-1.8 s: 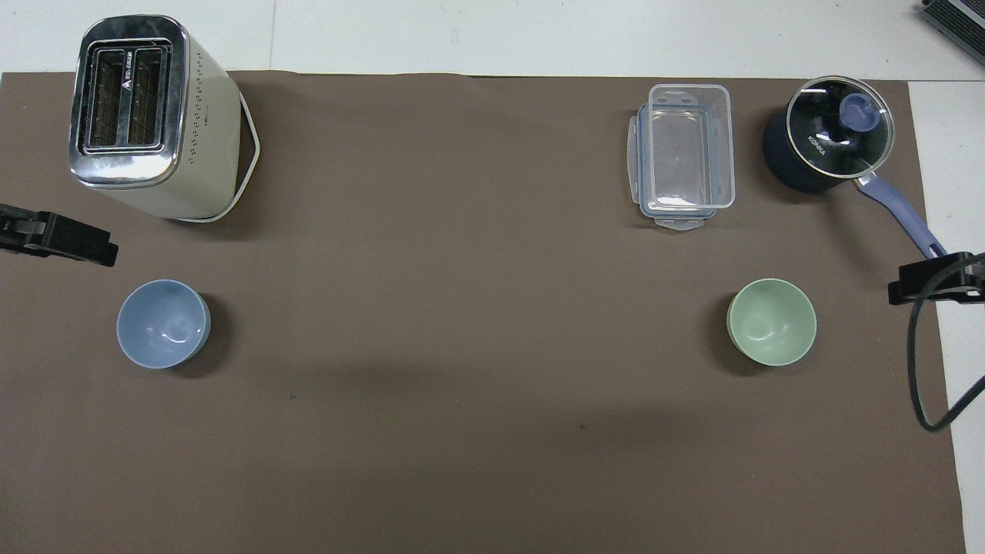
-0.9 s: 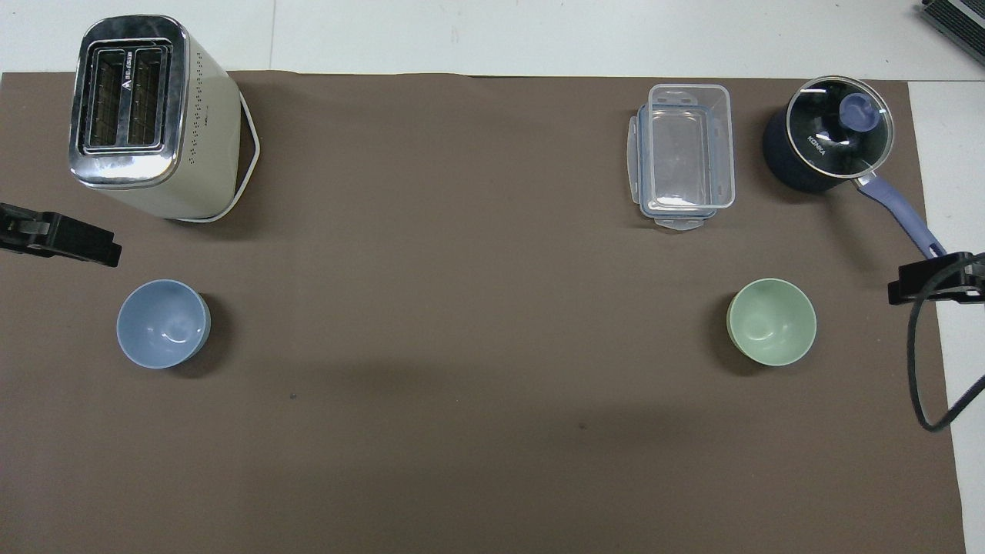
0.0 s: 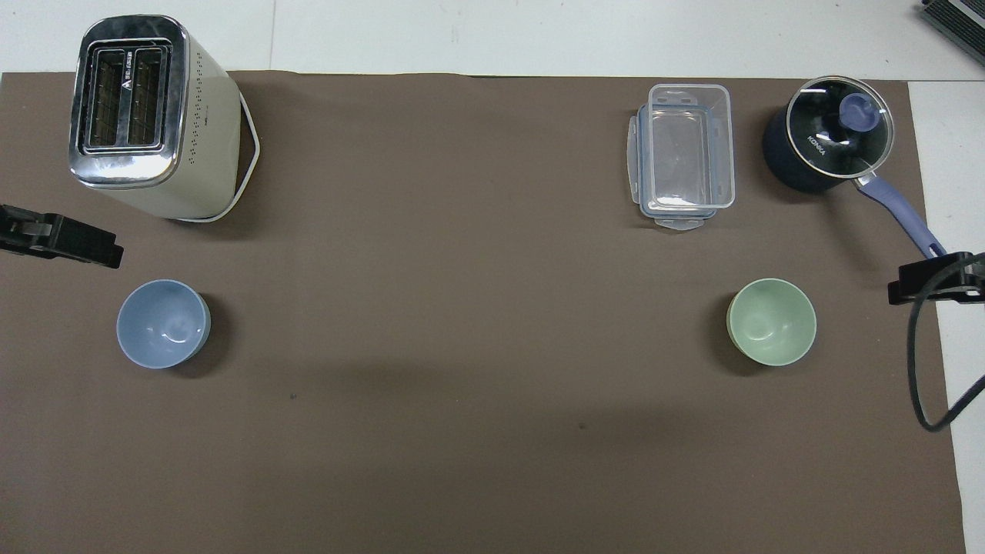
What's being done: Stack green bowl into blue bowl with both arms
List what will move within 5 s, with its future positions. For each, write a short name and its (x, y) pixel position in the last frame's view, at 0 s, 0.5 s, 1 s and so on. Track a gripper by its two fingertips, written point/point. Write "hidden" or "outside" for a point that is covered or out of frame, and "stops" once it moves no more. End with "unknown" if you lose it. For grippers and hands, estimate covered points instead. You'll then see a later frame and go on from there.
robot's left gripper: (111, 255)/(23, 244) (110, 255)/(23, 244) (111, 255)/(23, 244) (111, 256)/(23, 244) (112, 256)/(25, 245) (113, 257)/(26, 246) (112, 257)/(25, 246) (111, 259)/(24, 248) (111, 259)/(24, 248) (111, 259)/(24, 248) (88, 261)/(10, 249)

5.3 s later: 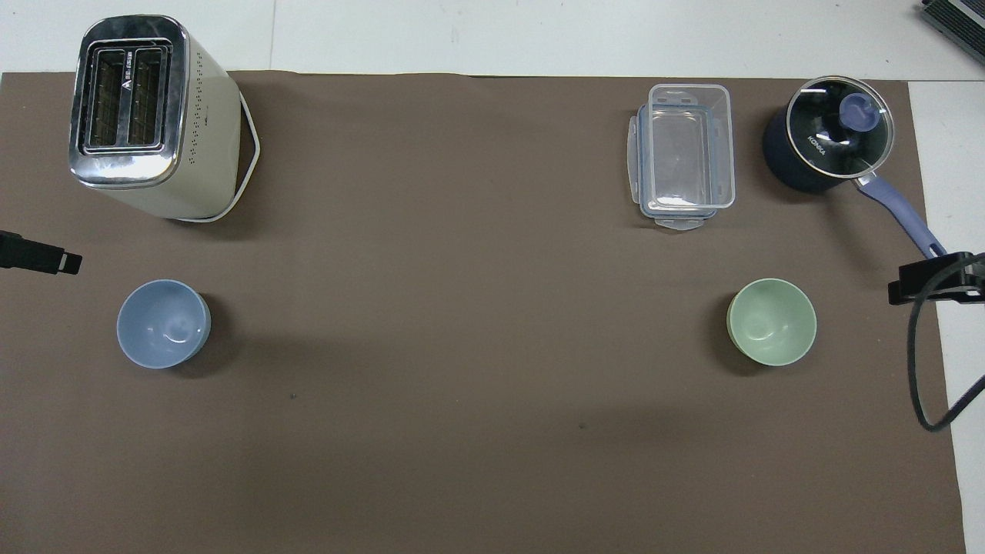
blue bowl: (163, 323) (163, 323) (163, 323) (166, 325) (170, 325) (181, 335) (270, 334) (361, 336) (440, 345) (458, 345) (457, 347)
robot's left gripper: (71, 262)/(4, 249) (109, 290)/(59, 276) (143, 307)/(99, 295) (149, 315)/(127, 310) (137, 316)/(135, 315) (146, 323)/(144, 323) (236, 326)/(234, 325) (341, 328)/(339, 328) (401, 342)/(399, 342) (421, 342)/(419, 342) (420, 344)/(417, 344)

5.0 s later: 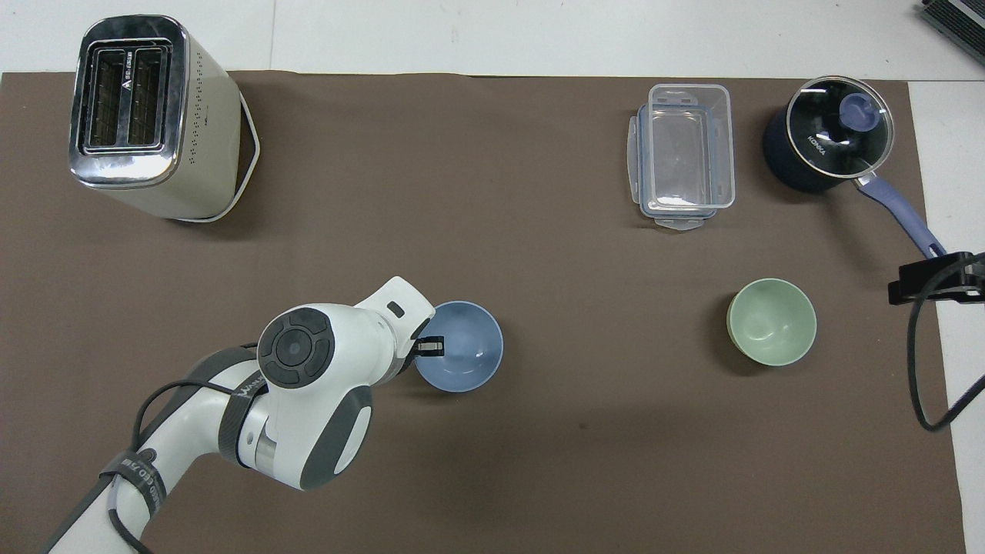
green bowl: (771, 322) (771, 322) (771, 322) (771, 322) (771, 322) (771, 322) (771, 322) (771, 322) (772, 321) (780, 315) (753, 285)
robot's left gripper: (420, 344)/(418, 344) (433, 346)/(399, 349) (374, 314)/(310, 312) (222, 259)/(146, 248) (128, 237)/(44, 224) (123, 272)/(38, 258) (123, 292)/(39, 278) stops
robot's right gripper: outside/(903, 290) outside/(903, 290) outside/(903, 290) outside/(904, 291) (970, 280)/(884, 284) (881, 289)/(818, 299) (851, 303)/(796, 315) (836, 319)/(785, 331) (819, 325)/(800, 329) (825, 304)/(822, 305) (797, 274)/(794, 275)

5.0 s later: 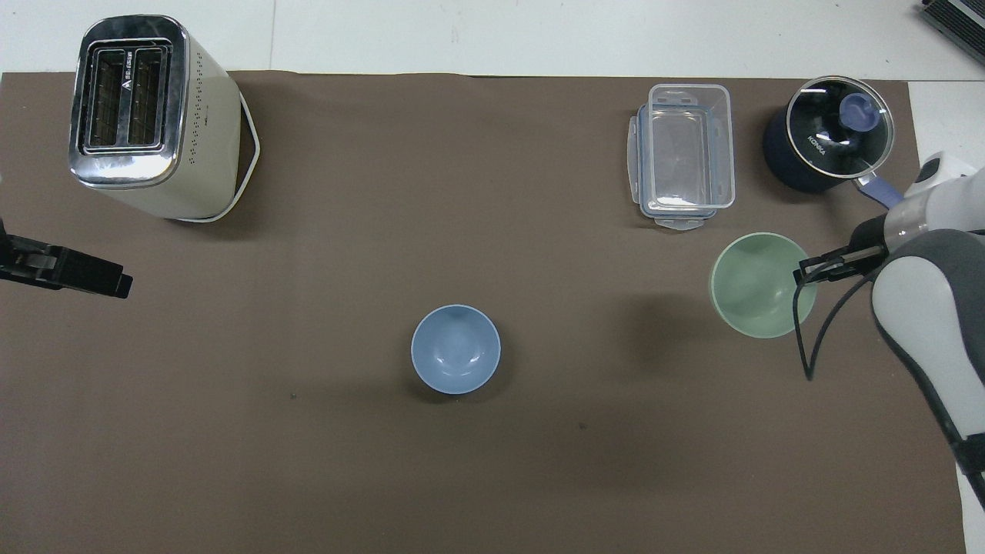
green bowl: (763, 285) (642, 293) (510, 313) (440, 336) (447, 336) (449, 339) (451, 340) (451, 340) (451, 342) stops
robot's right gripper: (806, 274)/(802, 275) (687, 290)/(683, 290) (558, 316)/(554, 316) (490, 342)/(487, 342) (494, 344)/(491, 344) (497, 345)/(493, 345) (497, 346)/(494, 346) (497, 347)/(494, 347) (497, 347)/(494, 347) (501, 348)/(491, 346) (516, 339)/(480, 334)

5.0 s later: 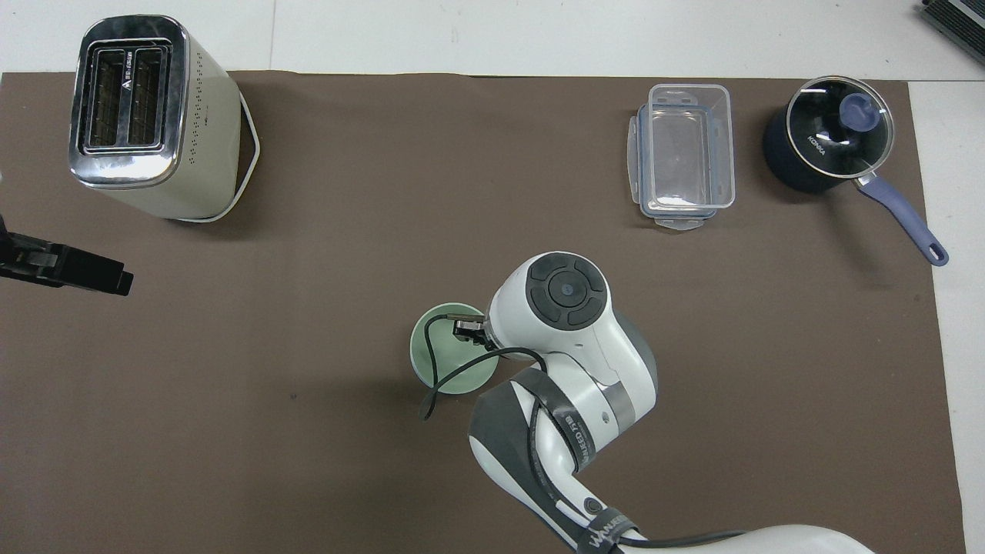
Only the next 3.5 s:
robot's right gripper: (512, 342)/(481, 337) (601, 279)/(538, 270) (708, 241)/(635, 225) (818, 248)/(732, 228) (963, 262)/(868, 247) outside/(905, 258) outside/(901, 274) outside/(895, 275)

